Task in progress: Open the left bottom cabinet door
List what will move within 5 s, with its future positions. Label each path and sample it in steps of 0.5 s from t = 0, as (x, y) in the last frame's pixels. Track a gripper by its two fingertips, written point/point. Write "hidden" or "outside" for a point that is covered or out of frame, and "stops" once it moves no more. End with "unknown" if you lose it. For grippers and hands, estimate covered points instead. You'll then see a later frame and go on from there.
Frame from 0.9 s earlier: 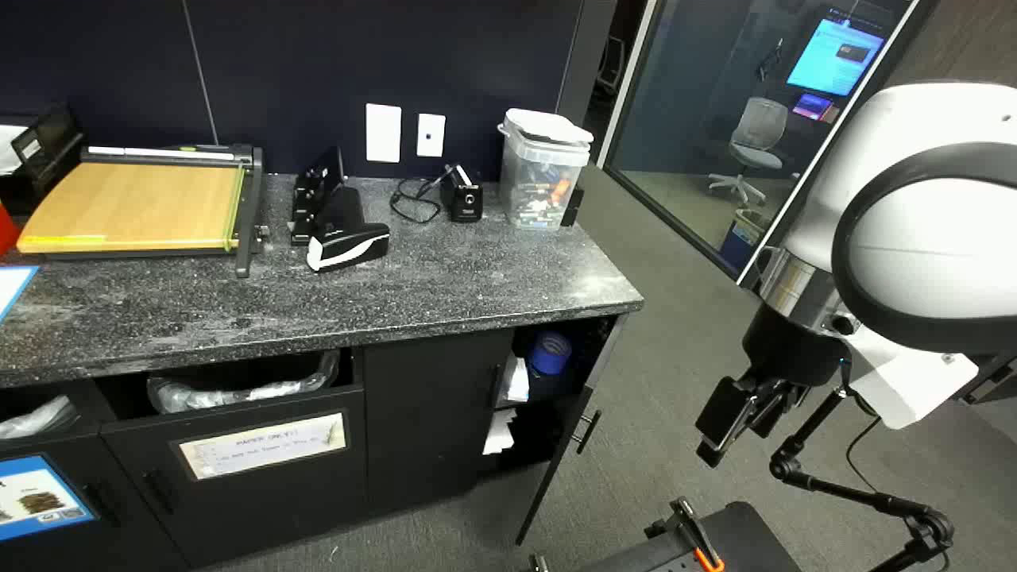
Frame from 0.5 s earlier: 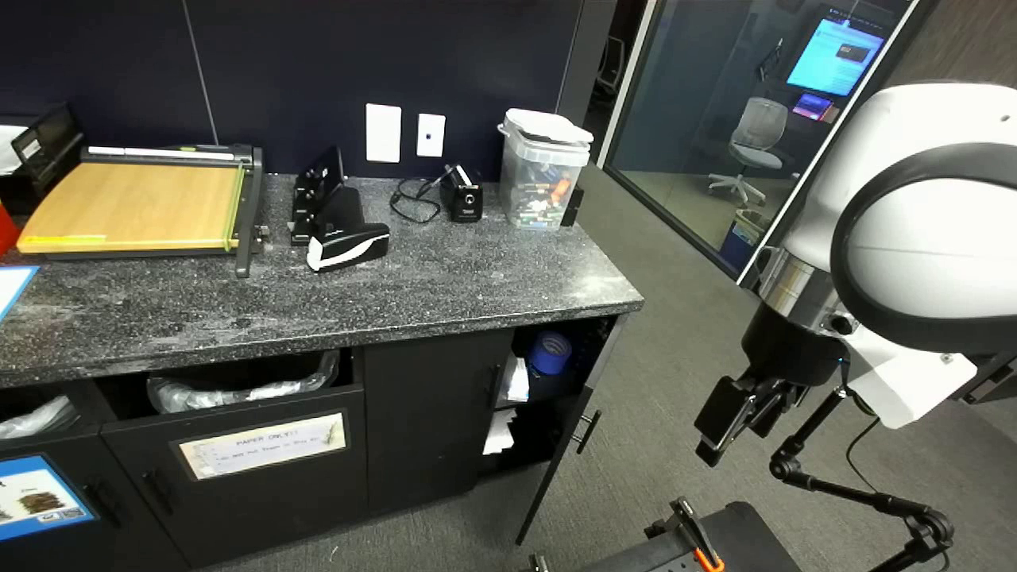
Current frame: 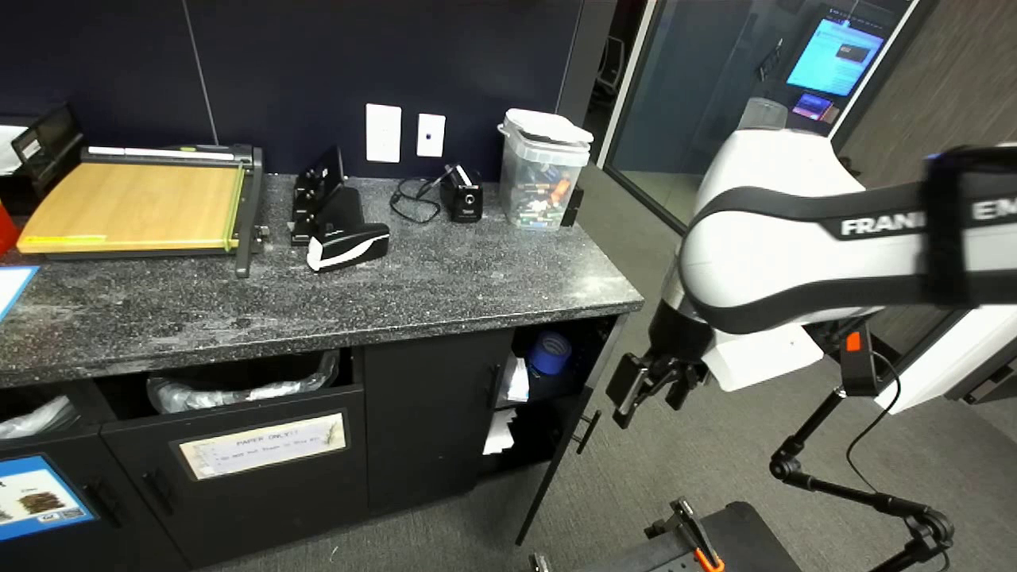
gripper: (674, 405)/(626, 422) (582, 390)/(536, 399) (517, 399)/(475, 405) (498, 426)/(459, 434) (501, 422)/(463, 429) (515, 409)/(477, 412) (511, 380)/(473, 381) (504, 378)/(467, 380) (498, 383)/(469, 384) (498, 384)/(489, 384) (498, 389)/(492, 389)

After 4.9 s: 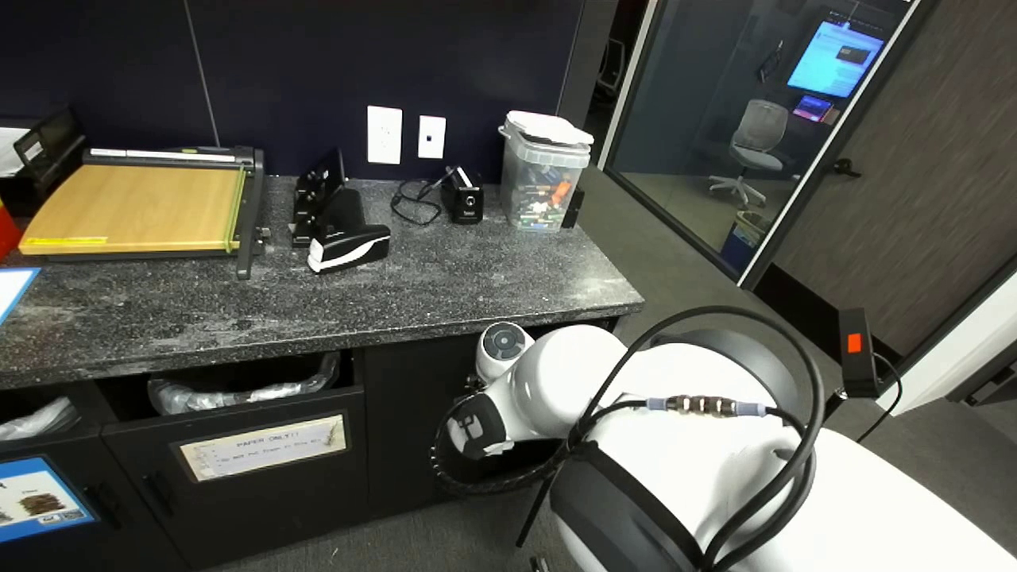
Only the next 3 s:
black cabinet door: (432, 423) (432, 428) (430, 442) (427, 455) (425, 459) (411, 471) (383, 483)
gripper: (498, 388)/(492, 388) (498, 400)/(492, 400) (494, 428)/(488, 429) (485, 451)/(478, 452) (483, 455)/(476, 456) (463, 489)/(446, 493) (380, 554)/outside

